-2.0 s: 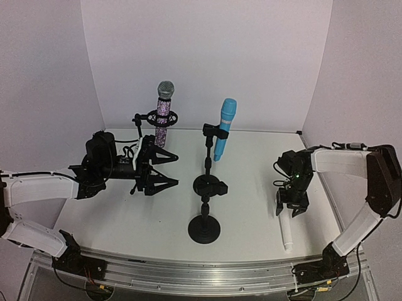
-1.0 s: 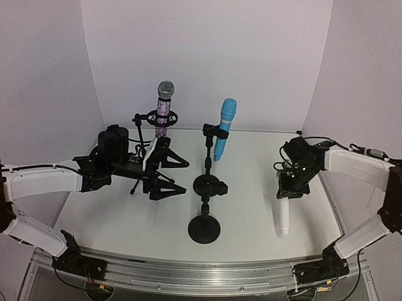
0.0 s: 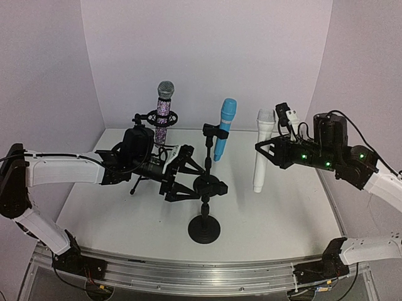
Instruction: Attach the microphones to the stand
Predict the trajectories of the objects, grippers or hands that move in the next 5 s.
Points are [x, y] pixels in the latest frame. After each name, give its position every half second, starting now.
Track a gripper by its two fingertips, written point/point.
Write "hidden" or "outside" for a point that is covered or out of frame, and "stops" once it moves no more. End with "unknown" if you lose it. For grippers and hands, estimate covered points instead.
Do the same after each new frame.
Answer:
white microphone: [262, 149] [259, 148] [258, 147] [258, 148] [252, 161] [237, 173] [235, 173] [233, 172] [227, 173] stops
robot's left gripper: [204, 173]/[200, 196] [206, 174]/[200, 196] [207, 176]/[201, 195] [206, 179]/[202, 192] [206, 179]/[202, 191] [206, 179]/[203, 190] stops
robot's right gripper: [257, 146]/[263, 144] [253, 145]/[259, 143] [253, 145]/[258, 142] [253, 145]/[258, 142] [245, 157]/[249, 154] [230, 178]/[231, 171] [230, 180]/[232, 173] [229, 177]/[231, 169] [221, 179]/[223, 171] stops

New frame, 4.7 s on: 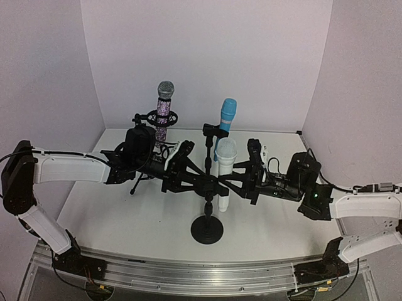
white microphone: [225, 172] [226, 173] [226, 174] [227, 176] [227, 176] [227, 176] [228, 174] [241, 169] [267, 157] [280, 142] [280, 138]
black round-base microphone stand: [209, 214] [209, 214] [209, 215] [209, 215] [209, 215] [209, 215] [209, 215] [219, 208] [240, 193] [255, 178] [257, 174]
robot's left gripper: [206, 178]/[204, 187] [209, 178]/[205, 193] [209, 175]/[202, 201] [206, 172]/[200, 200] [198, 187]/[196, 208] [204, 192]/[204, 210] [212, 197]/[212, 211] [217, 202]/[217, 207] [247, 180]/[248, 185] [261, 166]/[263, 170] [261, 163]/[264, 167]
robot's right gripper: [219, 177]/[222, 170] [220, 179]/[223, 172] [221, 180]/[224, 173] [222, 187]/[229, 172] [240, 183]/[251, 161] [246, 197]/[260, 180] [251, 197]/[266, 180] [254, 196]/[269, 179] [271, 171]/[293, 158] [295, 165]/[320, 155] [296, 169]/[321, 157]

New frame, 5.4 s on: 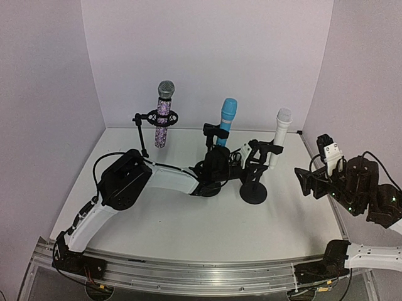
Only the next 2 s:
robot's left gripper: [261, 164]/[265, 167] [249, 177]/[257, 190] [230, 173]/[237, 192] [188, 155]/[196, 175] [101, 137]/[117, 140]
robot's right gripper: [296, 169]/[321, 157] [295, 170]/[320, 158] [292, 178]/[319, 173] [318, 175]/[342, 184] [311, 181]/[329, 192]

